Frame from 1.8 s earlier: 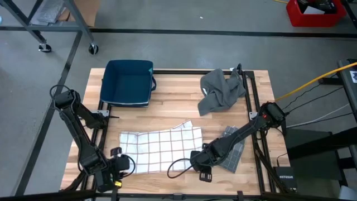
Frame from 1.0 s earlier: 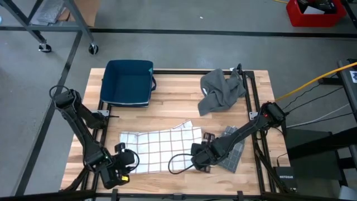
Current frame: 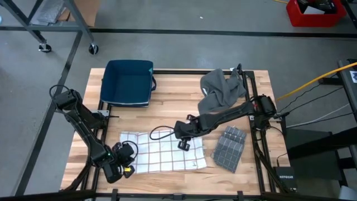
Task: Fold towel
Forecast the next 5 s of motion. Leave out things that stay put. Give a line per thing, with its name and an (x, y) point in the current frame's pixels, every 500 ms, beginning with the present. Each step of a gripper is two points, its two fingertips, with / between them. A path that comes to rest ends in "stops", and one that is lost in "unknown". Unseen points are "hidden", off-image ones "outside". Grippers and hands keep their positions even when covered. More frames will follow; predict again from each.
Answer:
white checkered towel: (162, 150) (162, 151) (165, 151) (168, 149) (168, 149) (171, 149) (171, 146) (169, 142) stops
robot's left gripper: (134, 161)/(134, 161) (135, 152)/(135, 152) (141, 135)/(141, 135) (152, 127)/(152, 127) (146, 135)/(146, 135) (145, 135)/(145, 135) (159, 125)/(159, 125) (163, 115)/(163, 115) (160, 122)/(160, 122) (146, 127)/(146, 127) (141, 131)/(140, 137)
robot's right gripper: (181, 135)/(182, 135) (186, 145)/(186, 145) (182, 156)/(183, 156) (180, 162)/(180, 162) (178, 149)/(178, 148) (189, 155)/(189, 155) (188, 171)/(188, 171) (174, 165)/(175, 165) (171, 160)/(171, 159) (171, 159)/(171, 159) (166, 157)/(168, 153)

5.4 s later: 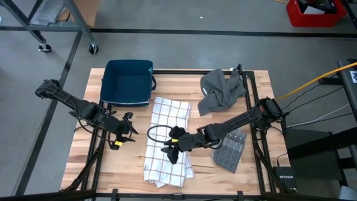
white checkered towel: (168, 142) (168, 142) (168, 142) (168, 142) (168, 142) (168, 142) (168, 142) (168, 142) (169, 144) (170, 146) (172, 150)
robot's left gripper: (138, 134)/(136, 140) (138, 134)/(136, 140) (138, 134)/(136, 140) (138, 134)/(136, 140) (138, 140)/(135, 146) (147, 149)/(144, 155) (148, 162)/(144, 167) (152, 167)/(147, 172) (153, 166)/(149, 171) (152, 167)/(150, 170) (150, 169)/(150, 169)
robot's right gripper: (161, 150)/(164, 144) (157, 140)/(161, 135) (159, 147)/(161, 141) (164, 152)/(165, 145) (182, 154)/(181, 147) (188, 159)/(185, 152) (193, 173)/(189, 167) (190, 171)/(187, 165) (186, 175)/(182, 168) (181, 179)/(179, 174) (179, 179)/(179, 179)

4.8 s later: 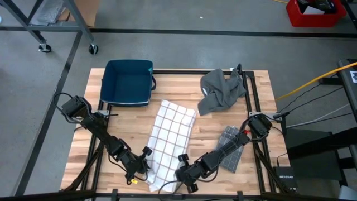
white checkered towel: (170, 147) (174, 155) (174, 155) (173, 154) (172, 152) (172, 148) (172, 143) stops
robot's left gripper: (150, 169)/(150, 169) (149, 172)/(149, 172) (139, 188)/(139, 188) (142, 173)/(142, 173) (151, 153)/(151, 153) (154, 135)/(154, 135) (159, 128)/(159, 129) (159, 121)/(161, 125) (162, 119)/(164, 123) (157, 139)/(156, 143) (160, 141)/(159, 145)
robot's right gripper: (179, 177)/(179, 177) (176, 191)/(176, 191) (167, 199)/(167, 199) (171, 188)/(171, 188) (184, 166)/(184, 166) (188, 154)/(188, 154) (191, 145)/(191, 145) (191, 141)/(194, 137) (194, 134)/(198, 128) (176, 159)/(178, 151) (177, 153)/(179, 146)

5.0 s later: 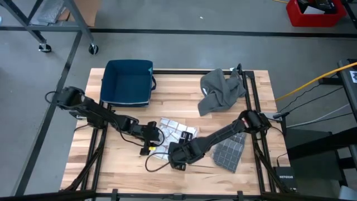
white checkered towel: (172, 142) (173, 141) (174, 139) (175, 138) (175, 137) (175, 137) (175, 137) (175, 137) (173, 142) (169, 150) (166, 158)
robot's left gripper: (160, 141)/(159, 145) (167, 129)/(167, 133) (169, 113)/(170, 117) (168, 123)/(168, 127) (156, 137)/(155, 142) (153, 145)/(151, 149) (154, 145)/(149, 152) (155, 148)/(150, 154) (157, 148)/(153, 154) (153, 152)/(153, 152) (142, 171)/(142, 171)
robot's right gripper: (177, 153)/(179, 146) (178, 138)/(181, 131) (189, 126)/(193, 121) (184, 132)/(187, 125) (180, 156)/(182, 149) (179, 166)/(180, 158) (179, 167)/(181, 159) (181, 165)/(184, 158) (179, 162)/(182, 155) (181, 165)/(181, 164) (175, 182)/(175, 181)

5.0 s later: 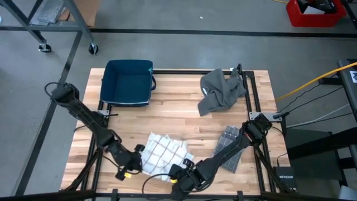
white checkered towel: (166, 158) (168, 157) (170, 155) (172, 154) (173, 153) stops
robot's left gripper: (142, 171)/(142, 171) (149, 164)/(149, 164) (157, 148)/(157, 149) (155, 140)/(155, 141) (154, 136)/(154, 141) (158, 136)/(158, 139) (159, 143)/(159, 145) (160, 146)/(160, 146) (159, 145)/(159, 145) (159, 144)/(159, 145) (152, 139)/(152, 139)
robot's right gripper: (175, 182)/(175, 181) (179, 178)/(180, 177) (183, 160)/(183, 159) (189, 153)/(189, 153) (189, 157)/(194, 151) (189, 153)/(196, 144) (169, 163)/(176, 154) (176, 162)/(182, 153) (188, 164)/(194, 154) (191, 164)/(196, 155) (187, 162)/(192, 151)

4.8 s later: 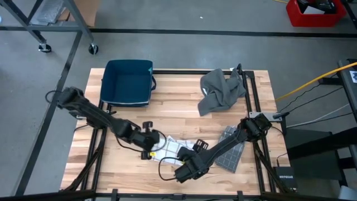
white checkered towel: (175, 152) (175, 152) (175, 152) (175, 152) (175, 152) (175, 152) (175, 151) (176, 151) (178, 148) (180, 145) (182, 143)
robot's left gripper: (158, 142)/(158, 142) (150, 140)/(150, 140) (151, 140)/(151, 140) (151, 139)/(151, 139) (147, 133)/(149, 138) (145, 150)/(149, 152) (146, 158)/(150, 158) (154, 161)/(158, 161) (161, 142)/(164, 143) (162, 138)/(165, 139) (162, 136)/(165, 137)
robot's right gripper: (190, 161)/(195, 151) (183, 164)/(187, 153) (192, 161)/(197, 152) (188, 157)/(192, 148) (192, 154)/(195, 146) (194, 151)/(194, 143) (186, 145)/(187, 137) (185, 143)/(187, 135) (187, 149)/(188, 141) (189, 147)/(191, 138) (200, 127)/(201, 118)

